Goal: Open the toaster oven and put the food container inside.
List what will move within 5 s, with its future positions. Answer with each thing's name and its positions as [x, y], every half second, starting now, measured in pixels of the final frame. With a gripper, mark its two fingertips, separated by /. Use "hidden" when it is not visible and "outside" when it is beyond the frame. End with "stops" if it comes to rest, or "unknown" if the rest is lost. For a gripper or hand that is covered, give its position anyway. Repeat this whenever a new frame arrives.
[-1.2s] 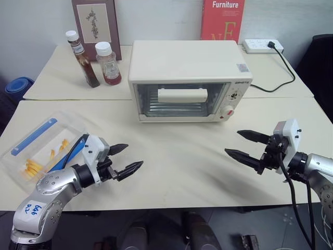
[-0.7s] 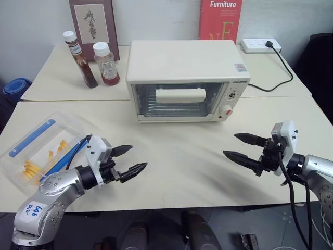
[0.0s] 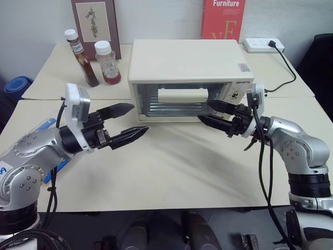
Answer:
toaster oven glass door: [180, 102] [180, 111] [179, 124] [179, 133] [178, 140] [177, 144] [177, 144] [177, 144] [178, 144] [186, 144] [192, 143]
clear food container with blue clips and fries: [45, 150] [45, 150] [45, 150] [45, 150] [45, 150] [45, 150] [45, 150] [49, 148] [76, 137] [112, 124] [128, 125]
left gripper: [134, 106]/[149, 128] [140, 109]/[150, 123] [146, 112]/[150, 118] [140, 122]/[142, 124] [111, 129]/[118, 134] [55, 135]/[71, 142] [40, 152]/[45, 161] [33, 161]/[33, 167] [53, 146]/[55, 151] [86, 122]/[85, 132] [102, 119]/[99, 130]
right gripper: [207, 103]/[197, 116] [203, 116]/[193, 131] [201, 132]/[191, 149] [202, 136]/[195, 156] [202, 129]/[203, 154] [191, 125]/[197, 150] [186, 124]/[192, 150] [184, 124]/[189, 149] [196, 124]/[197, 149] [217, 128]/[213, 150] [228, 129]/[220, 151]

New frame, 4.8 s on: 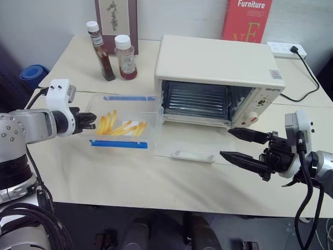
toaster oven glass door: [195, 144] [188, 142] [188, 142] [188, 142] [188, 142] [188, 142] [188, 142] [188, 142] [188, 142] [188, 142] [188, 131]
clear food container with blue clips and fries: [122, 121] [136, 132] [176, 132] [175, 136] [175, 136] [179, 134] [187, 120] [190, 104] [189, 102] [189, 96] [188, 95]
left gripper: [97, 116]/[96, 127] [109, 123]/[104, 135] [148, 120]/[144, 131] [146, 121]/[144, 125] [130, 144]/[129, 146] [135, 151]/[134, 153] [157, 135]/[155, 138] [168, 122]/[166, 125] [167, 120]/[166, 123] [160, 111]/[159, 114] [137, 112]/[139, 124]
right gripper: [227, 131]/[220, 152] [228, 127]/[221, 148] [236, 141]/[227, 162] [229, 148]/[221, 165] [207, 165]/[204, 172] [192, 167]/[192, 169] [194, 143]/[194, 145] [195, 126]/[196, 128] [196, 128]/[197, 131] [205, 124]/[206, 126] [223, 130]/[221, 133]

